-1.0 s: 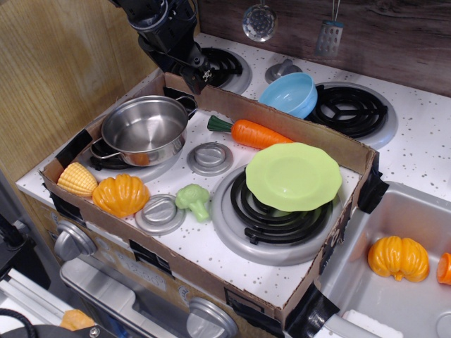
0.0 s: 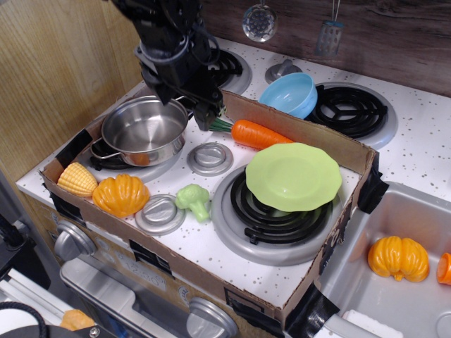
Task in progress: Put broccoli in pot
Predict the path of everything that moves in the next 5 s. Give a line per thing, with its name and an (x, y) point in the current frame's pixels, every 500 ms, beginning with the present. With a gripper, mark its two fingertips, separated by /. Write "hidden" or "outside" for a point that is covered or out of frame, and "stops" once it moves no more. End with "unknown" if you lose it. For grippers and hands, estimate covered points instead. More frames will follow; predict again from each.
green toy broccoli: (195, 201) (195, 201) (195, 201) (192, 200) (189, 199) (185, 138) (133, 121) (135, 125) stops
black robot gripper: (164, 104)/(204, 130) (165, 148)/(207, 173) (166, 199)/(211, 222) (169, 199)/(208, 218) (172, 199)/(206, 215) (170, 137)/(200, 154) (147, 63)/(173, 80) (124, 60)/(156, 80) (119, 60)/(152, 81) stops

